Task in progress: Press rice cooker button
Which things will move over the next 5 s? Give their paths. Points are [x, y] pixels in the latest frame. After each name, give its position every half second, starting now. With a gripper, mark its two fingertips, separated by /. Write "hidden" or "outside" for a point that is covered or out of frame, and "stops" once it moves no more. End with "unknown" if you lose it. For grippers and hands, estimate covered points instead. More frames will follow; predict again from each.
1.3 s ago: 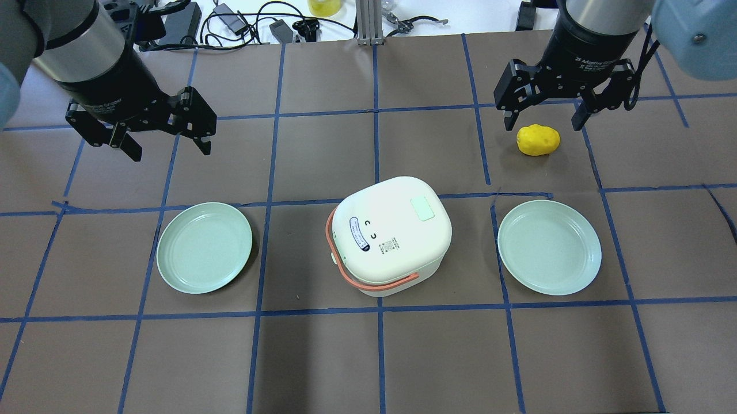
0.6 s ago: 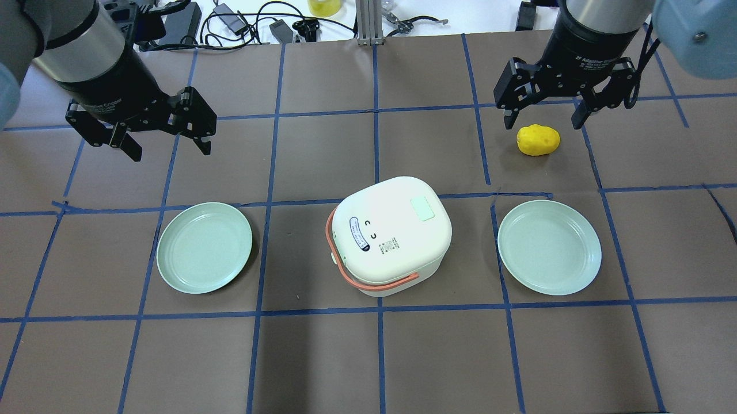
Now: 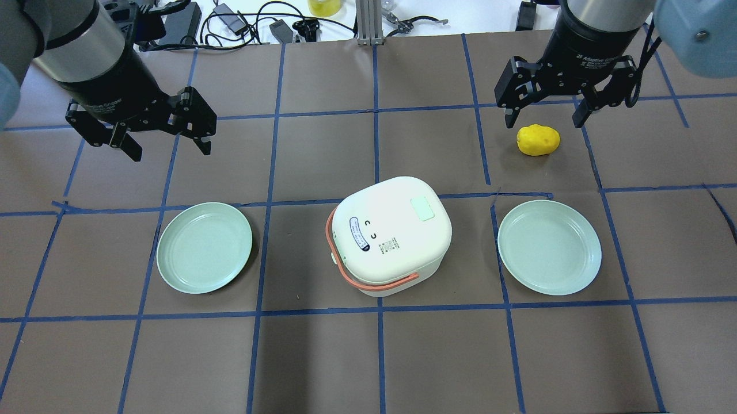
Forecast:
robot's right gripper: [511, 123]/[574, 123] [512, 126]/[574, 126] [520, 128]/[584, 127] [522, 127]/[582, 125] [530, 130]/[544, 130] [508, 136]/[508, 136] [454, 155]/[454, 155] [436, 179]/[436, 179] [429, 191]/[429, 191] [425, 197]/[425, 197] [424, 199]/[424, 199]

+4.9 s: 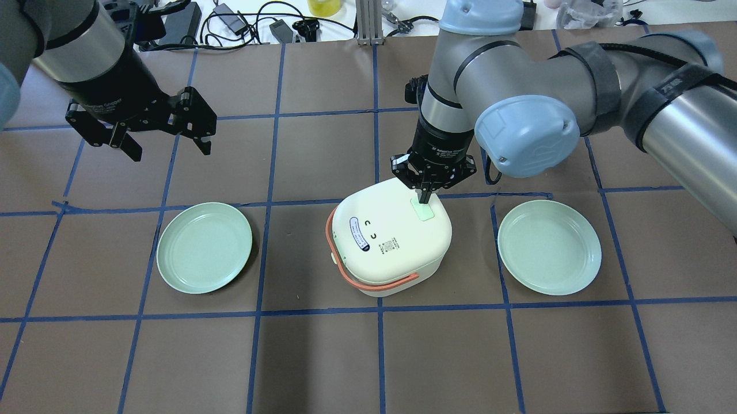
robot's right gripper: [424, 199]/[424, 199] [423, 200]/[423, 200] [423, 200]/[423, 200] [423, 201]/[423, 201] [422, 190]/[422, 190] [418, 152]/[432, 153] [429, 120]/[488, 122] [488, 107]/[551, 110] [516, 104]/[580, 105] stops

